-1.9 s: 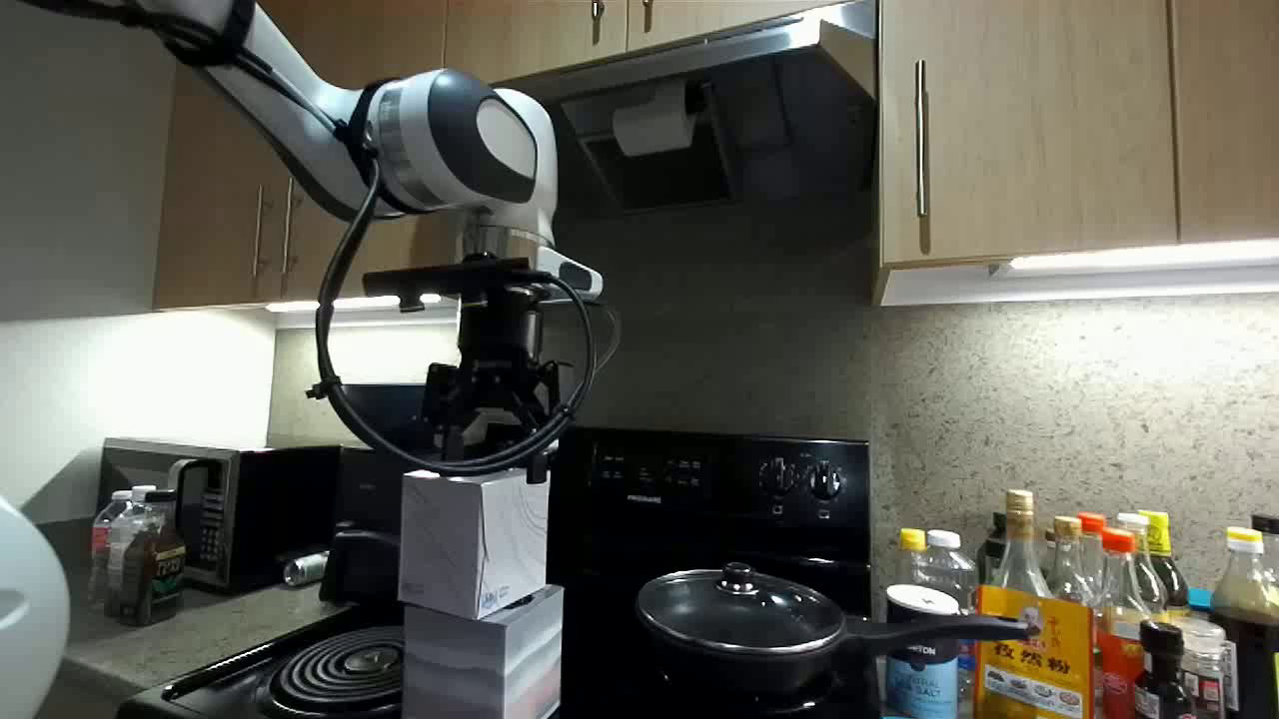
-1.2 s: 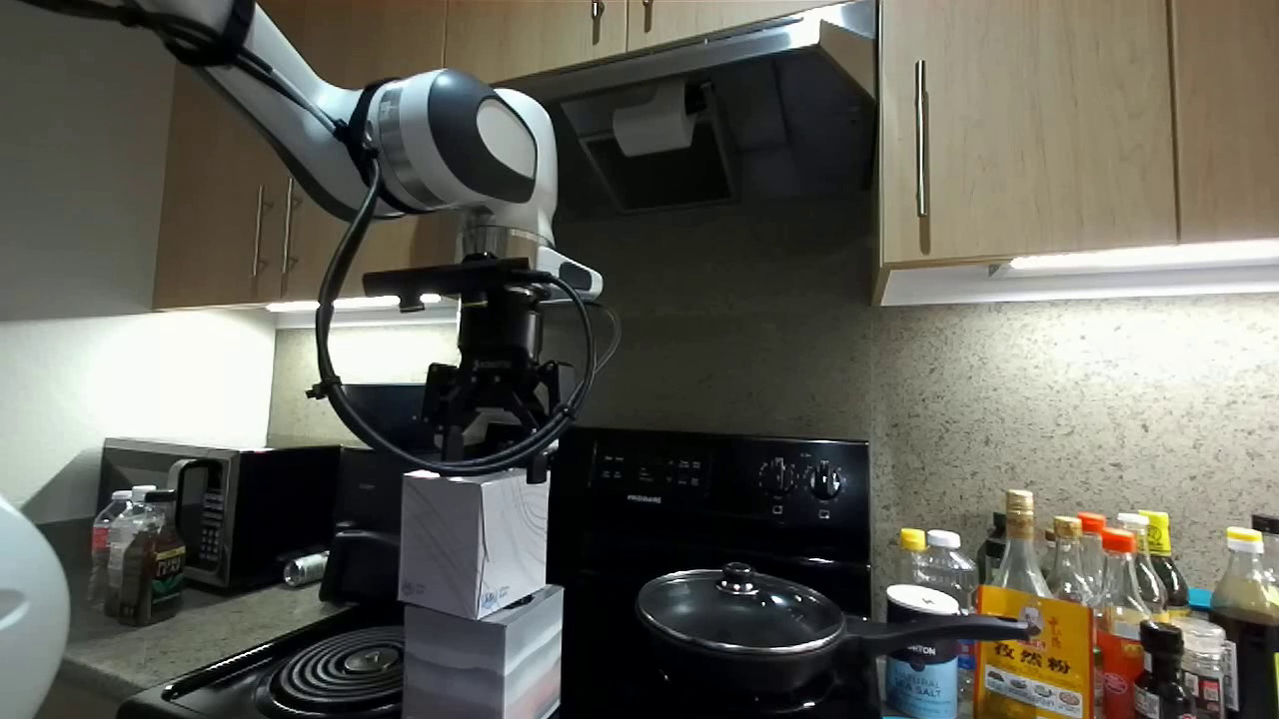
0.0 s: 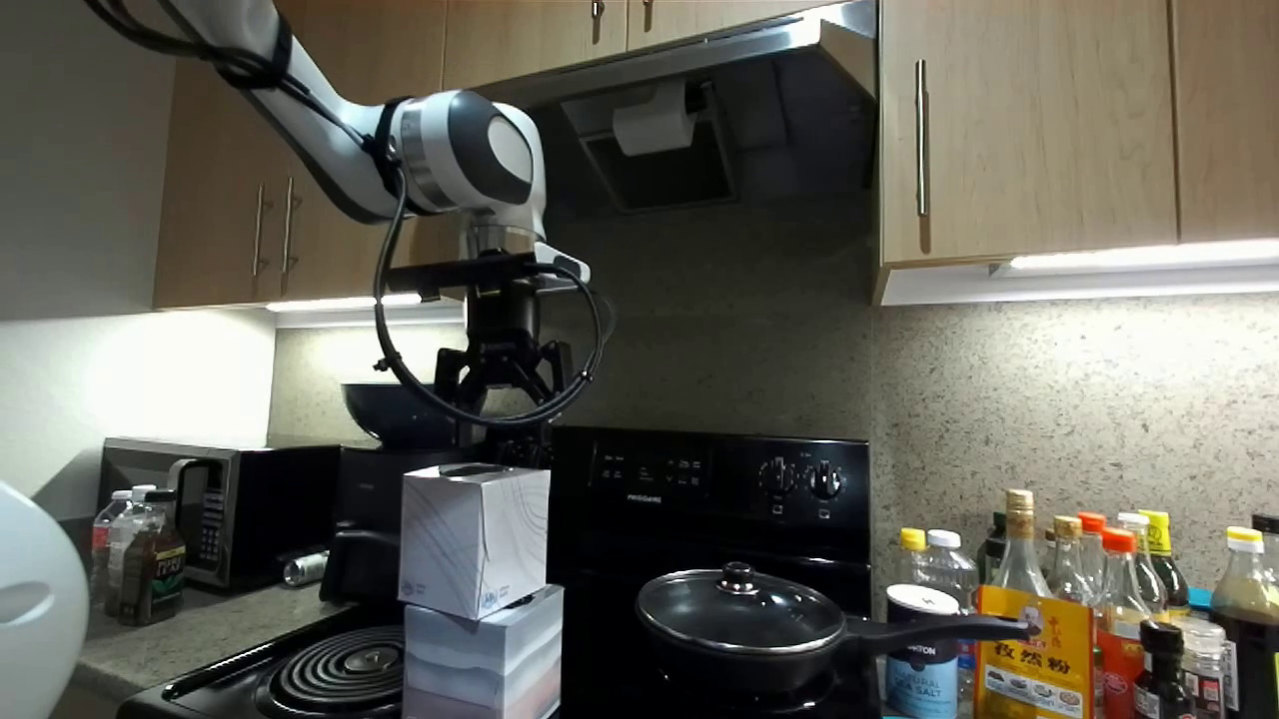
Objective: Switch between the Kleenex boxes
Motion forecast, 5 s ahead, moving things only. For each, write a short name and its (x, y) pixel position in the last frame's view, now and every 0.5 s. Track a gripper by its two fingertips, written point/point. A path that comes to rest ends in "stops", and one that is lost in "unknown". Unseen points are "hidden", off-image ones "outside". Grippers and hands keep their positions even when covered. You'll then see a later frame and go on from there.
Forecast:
white patterned Kleenex box: (474, 539) (475, 539) (481, 538) (490, 535) (508, 526) (549, 511) (556, 528) (539, 577) (532, 615) (532, 636) (532, 637)
gripper: (542, 445)/(468, 447) (553, 458)/(482, 458) (550, 483)/(498, 479) (541, 484)/(524, 482) (542, 474)/(538, 473) (583, 463)/(579, 463) (591, 470)/(587, 471) (576, 524)/(571, 524) (569, 560)/(565, 559) (582, 571)/(561, 570) (590, 539)/(541, 540)

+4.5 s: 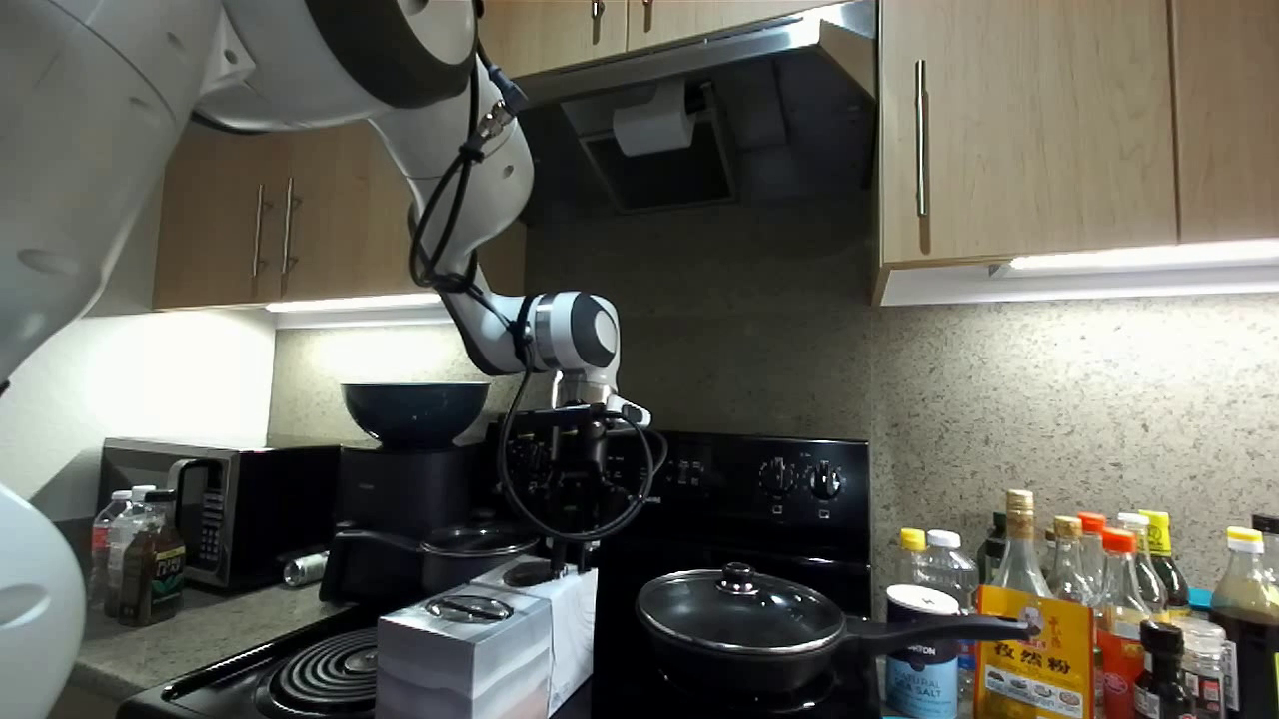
gripper: (584, 570)/(560, 569) (588, 533)/(538, 534) (549, 439)/(491, 445) (543, 437)/(484, 444) (465, 559)/(414, 545) (408, 645)/(371, 609) (410, 635)/(376, 601) (430, 626)/(400, 599) (460, 603)/(422, 589) (461, 604)/(421, 591) (448, 628)/(425, 617)

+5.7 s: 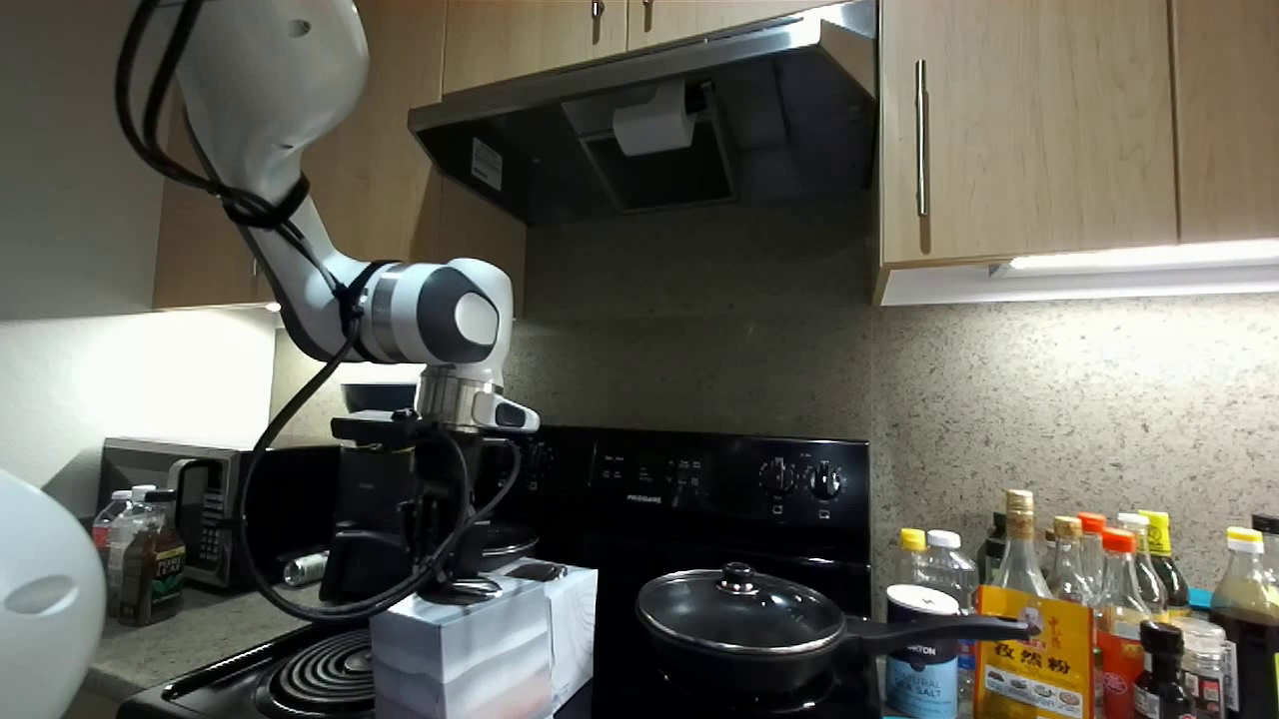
blue and pink striped Kleenex box: (462, 663) (440, 579) (432, 525) (484, 488) (524, 473) (523, 515) (520, 515) (534, 514) (538, 521) stops
gripper: (429, 606)/(426, 605) (379, 535)/(376, 535) (396, 475)/(392, 475) (447, 445)/(444, 445) (483, 437)/(480, 438) (487, 480)/(483, 480) (486, 477)/(483, 476) (503, 469)/(500, 469) (506, 477)/(502, 477) (509, 481)/(494, 478) (521, 476)/(482, 469)

